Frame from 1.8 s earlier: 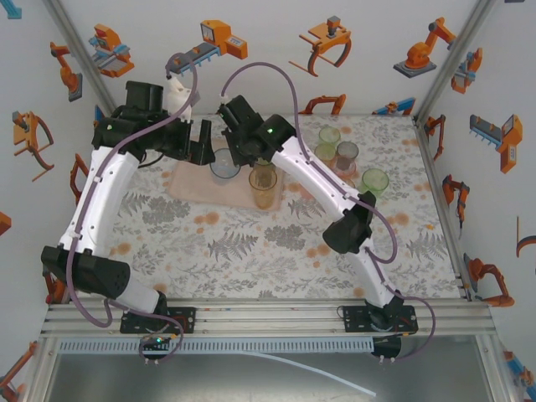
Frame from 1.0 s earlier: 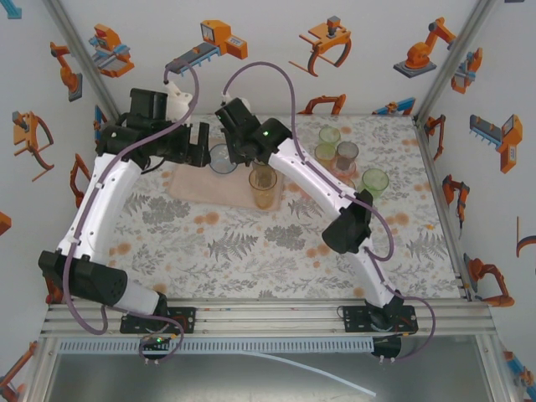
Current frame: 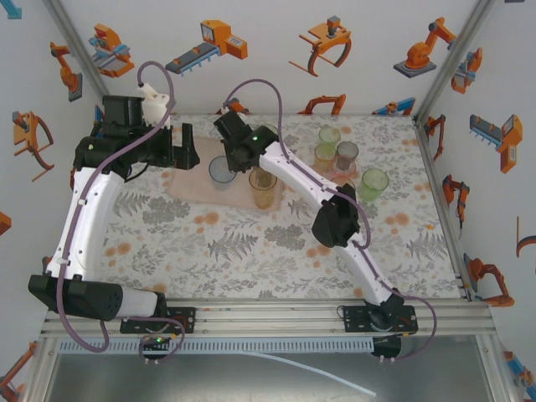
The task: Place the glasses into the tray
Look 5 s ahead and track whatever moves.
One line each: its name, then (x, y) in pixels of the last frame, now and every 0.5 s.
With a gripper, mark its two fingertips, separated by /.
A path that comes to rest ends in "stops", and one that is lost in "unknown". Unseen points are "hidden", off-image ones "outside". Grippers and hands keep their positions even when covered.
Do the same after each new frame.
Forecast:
tall blue glass: (222, 173) (221, 173) (220, 173) (219, 173) (219, 173) (219, 173) (219, 173) (220, 172) (221, 171) (221, 168) (223, 159)
robot's left gripper: (166, 140)/(197, 145) (166, 142)/(197, 146) (167, 142)/(197, 146) (172, 130)/(201, 135) (190, 140)/(211, 144) (200, 140)/(217, 145) (208, 143)/(219, 146) (212, 140)/(220, 143) (211, 143)/(220, 147) (215, 147)/(218, 149) (217, 134)/(219, 135)
robot's right gripper: (235, 156)/(237, 155) (234, 160)/(237, 159) (228, 154)/(236, 153) (229, 144)/(239, 142) (288, 113)/(300, 113) (313, 152)/(325, 152) (321, 156)/(333, 157) (322, 158)/(334, 159) (324, 162)/(335, 163) (325, 165)/(337, 166) (326, 166)/(338, 167)

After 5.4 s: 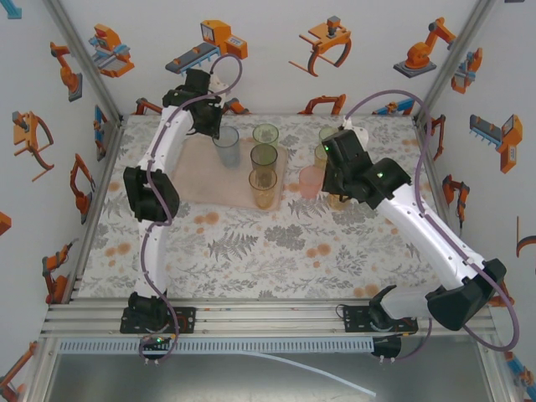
robot's left gripper: (221, 125)/(223, 126) (225, 123)/(227, 124) (229, 123)/(232, 124) (230, 123)/(234, 124) (228, 122)/(238, 125) (223, 120)/(242, 127) (211, 100)/(237, 109) (195, 105)/(222, 111) (192, 108)/(219, 112) stops
robot's right gripper: (332, 169)/(343, 170) (335, 167)/(347, 169) (336, 167)/(347, 169) (334, 168)/(346, 170) (327, 162)/(338, 164) (310, 132)/(321, 134) (291, 115)/(302, 115) (281, 118)/(291, 119) (278, 121)/(288, 122) stops

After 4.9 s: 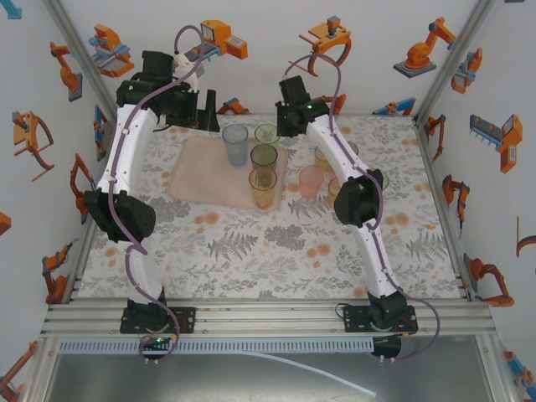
tall green glass: (266, 144) (267, 144) (268, 144) (269, 144) (269, 144) (271, 142) (274, 143) stops
robot's left gripper: (193, 112)/(220, 116) (193, 112)/(220, 116) (193, 112)/(220, 116) (193, 112)/(220, 116) (193, 112)/(220, 116) (194, 112)/(220, 116) (195, 112)/(221, 116) (196, 112)/(222, 116) (204, 123)/(229, 120) (212, 137)/(235, 130) (217, 135)/(236, 123)
robot's right gripper: (280, 122)/(286, 122) (281, 121)/(286, 122) (282, 121)/(286, 121) (285, 121)/(285, 121) (285, 121)/(286, 121) (286, 119)/(286, 119) (289, 119)/(289, 119) (285, 119)/(293, 119) (285, 119)/(297, 119) (294, 99)/(307, 99) (305, 101)/(319, 102)

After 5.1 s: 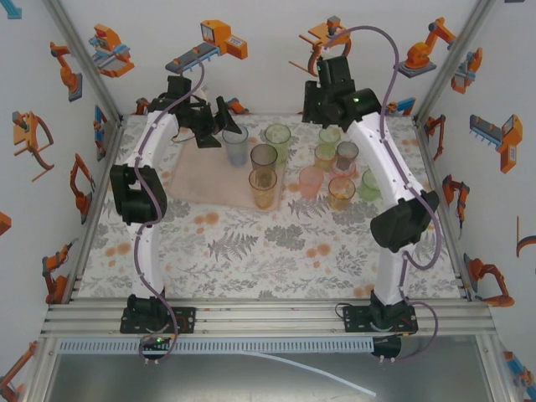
short amber glass: (341, 193) (341, 193) (341, 193) (341, 193) (341, 193) (341, 193) (341, 193) (340, 194) (340, 195) (333, 191) (297, 182)
robot's left gripper: (219, 134)/(237, 122) (223, 138)/(240, 124) (229, 141)/(246, 127) (230, 138)/(247, 125) (226, 143)/(243, 130) (205, 129)/(228, 122) (205, 144)/(229, 148) (202, 147)/(227, 154) (204, 143)/(228, 151) (215, 134)/(239, 142) (239, 143)/(261, 153)
robot's right gripper: (309, 103)/(323, 104) (316, 111)/(330, 113) (320, 111)/(334, 113) (325, 117)/(340, 119) (335, 123)/(350, 126) (355, 163)/(368, 167) (353, 183)/(365, 187) (357, 185)/(360, 186) (361, 185)/(361, 185) (357, 181)/(357, 181) (313, 164)/(313, 164)

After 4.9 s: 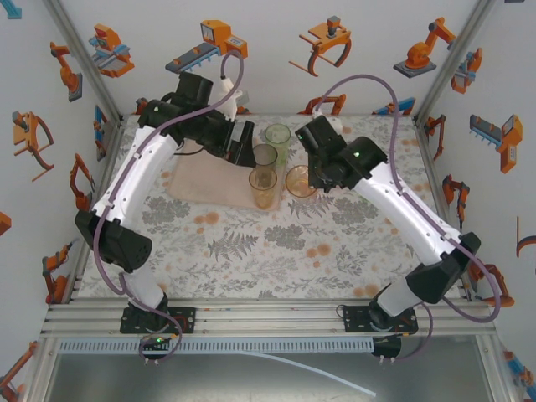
short amber glass: (301, 183) (283, 180) (266, 178) (254, 176) (247, 175) (242, 174) (233, 168) (225, 157) (227, 157) (231, 160) (235, 163)
robot's left gripper: (235, 140)/(258, 150) (246, 155)/(264, 165) (246, 158)/(260, 165) (244, 157)/(253, 161) (239, 158)/(243, 159) (237, 157)/(240, 158) (228, 153)/(231, 154) (211, 136)/(214, 136) (223, 141)/(225, 141) (226, 146)/(228, 147) (228, 149)/(230, 150)
robot's right gripper: (321, 166)/(321, 166) (292, 163)/(292, 163) (282, 159)/(282, 159) (271, 157)/(271, 157) (264, 158)/(264, 158) (254, 154)/(263, 153) (251, 153)/(263, 152) (266, 152)/(279, 151) (317, 158)/(330, 160) (319, 163)/(333, 164) (324, 173)/(338, 175)

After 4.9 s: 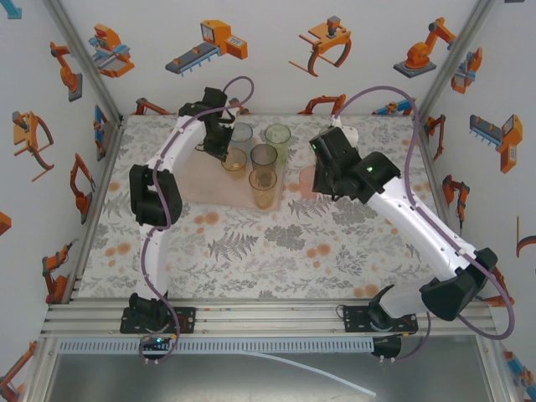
short pink glass: (311, 182) (311, 182) (311, 182) (311, 182) (311, 182) (311, 182) (311, 182) (310, 180) (305, 174) (281, 172) (246, 174)
robot's left gripper: (227, 148)/(230, 149) (228, 148)/(231, 149) (225, 147)/(234, 150) (224, 145)/(235, 148) (219, 133)/(234, 138) (219, 129)/(239, 137) (217, 132)/(239, 141) (216, 129)/(243, 141) (216, 126)/(242, 138) (176, 124)/(207, 130) (147, 129)/(180, 133)
robot's right gripper: (323, 170)/(336, 171) (328, 179)/(342, 181) (335, 178)/(348, 182) (333, 175)/(345, 178) (323, 165)/(333, 168) (324, 168)/(331, 170) (326, 171)/(328, 171) (329, 168)/(329, 168) (326, 164)/(326, 164) (297, 145)/(297, 145) (251, 151)/(251, 151)

